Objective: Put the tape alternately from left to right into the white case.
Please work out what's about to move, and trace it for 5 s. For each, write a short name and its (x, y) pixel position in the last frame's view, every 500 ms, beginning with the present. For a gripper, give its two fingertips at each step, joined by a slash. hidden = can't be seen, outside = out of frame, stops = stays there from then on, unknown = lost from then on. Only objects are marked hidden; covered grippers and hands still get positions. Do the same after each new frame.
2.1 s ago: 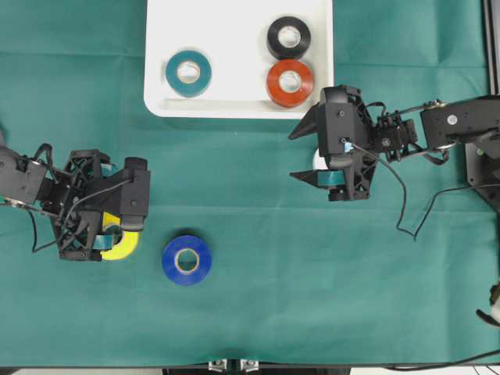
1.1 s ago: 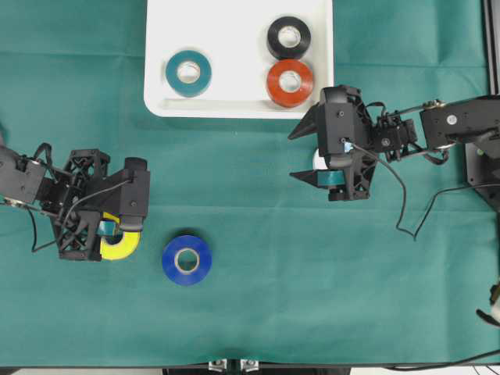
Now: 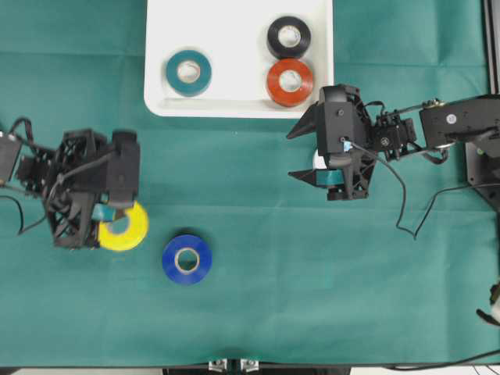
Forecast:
yellow tape roll: (123, 226) (159, 157) (197, 104) (229, 87) (237, 84) (237, 84) (238, 82) (240, 80) stops
robot's left gripper: (123, 205)/(123, 208) (158, 140)/(158, 144) (198, 86)/(198, 90) (234, 64)/(234, 68) (241, 64)/(241, 68) (239, 65)/(239, 68) (240, 40)/(241, 91) (241, 39)/(242, 91) (219, 56)/(217, 110) (189, 92)/(181, 146) (165, 130)/(157, 182)

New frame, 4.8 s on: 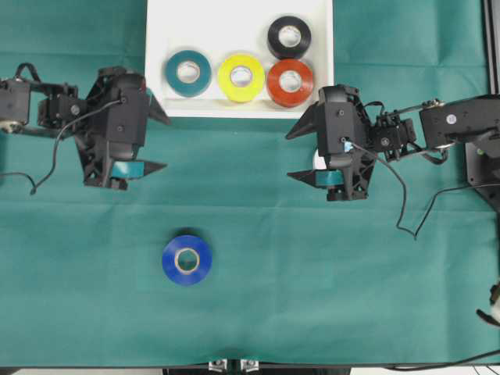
white tape roll: (337, 162) (337, 162) (337, 162) (337, 162) (337, 162) (337, 162) (337, 162) (337, 162) (335, 160) (327, 153) (314, 142)
robot's left gripper: (171, 117)/(164, 169) (157, 142)/(148, 194) stops
robot's right gripper: (290, 179)/(291, 136) (290, 179)/(291, 136) (290, 179)/(291, 135) (292, 185)/(291, 141) (310, 197)/(310, 155) (325, 196)/(328, 155) (334, 194)/(339, 155) (331, 197)/(337, 159) (330, 185)/(332, 168) (326, 182)/(329, 167) (317, 187)/(318, 170)

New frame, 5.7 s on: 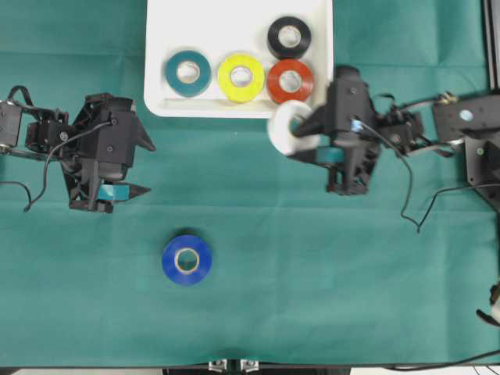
white tape roll: (295, 128) (257, 79) (225, 36) (216, 21) (202, 28) (201, 28) (189, 31) stops
robot's right gripper: (294, 159)/(295, 142) (242, 106)/(246, 90) (216, 67)/(220, 50) (206, 49)/(210, 33) (193, 54)/(197, 39) (194, 53)/(197, 37) (191, 64)/(201, 25) (191, 65)/(201, 26) (202, 107)/(206, 64) (218, 153)/(217, 109) (250, 189)/(245, 146)

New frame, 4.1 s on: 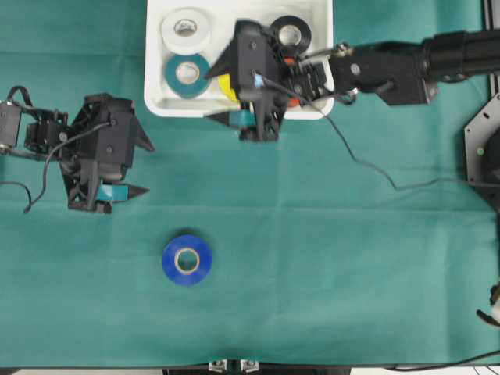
robot's left gripper: (153, 144)/(146, 195) (153, 144)/(145, 195) (153, 144)/(146, 195) (152, 145)/(146, 195) (158, 171)/(152, 222) (177, 205)/(177, 255) (181, 217)/(186, 265) (180, 220)/(186, 267) (183, 236)/(184, 249) (183, 241)/(184, 245) (180, 240)/(180, 245)
robot's right gripper: (205, 116)/(209, 74) (223, 162)/(221, 118) (255, 193)/(251, 149) (271, 197)/(268, 154) stops

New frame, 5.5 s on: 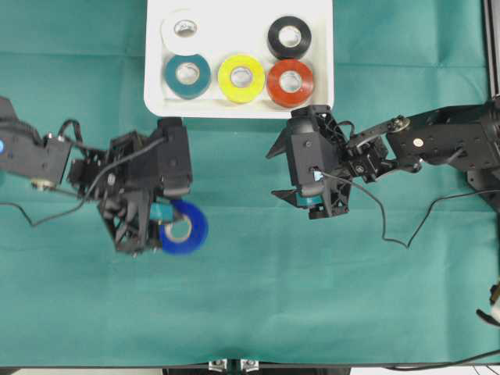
blue tape roll: (180, 227) (200, 161) (221, 95) (241, 53) (244, 36) (246, 29) stops
robot's left gripper: (180, 208)/(180, 212) (195, 132)/(195, 136) (218, 73)/(218, 77) (240, 35)/(241, 39) (245, 13)/(246, 18) (245, 7)/(247, 25) outside/(249, 43) (233, 25)/(235, 73) (219, 81)/(213, 129) (199, 122)/(190, 169) (193, 121)/(183, 168)

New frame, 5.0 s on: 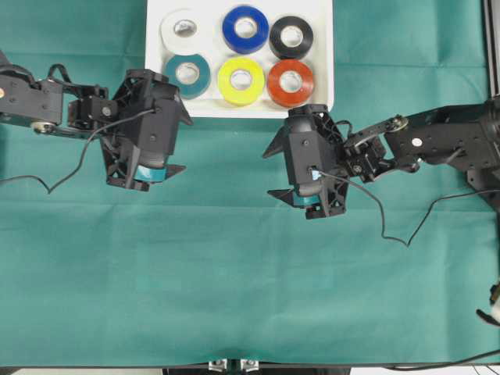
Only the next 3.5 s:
robot's left gripper: (192, 121)/(183, 168) (174, 119)/(165, 167) (154, 114)/(146, 164) (139, 111)/(131, 162) (119, 106)/(113, 159) (97, 103)/(92, 156) (84, 102)/(79, 156) (74, 101)/(70, 155)
robot's right gripper: (271, 197)/(267, 154) (281, 187)/(278, 142) (292, 184)/(290, 138) (305, 180)/(302, 133) (328, 168)/(326, 120) (354, 161)/(352, 112) (387, 152)/(387, 105) (403, 146)/(403, 98)

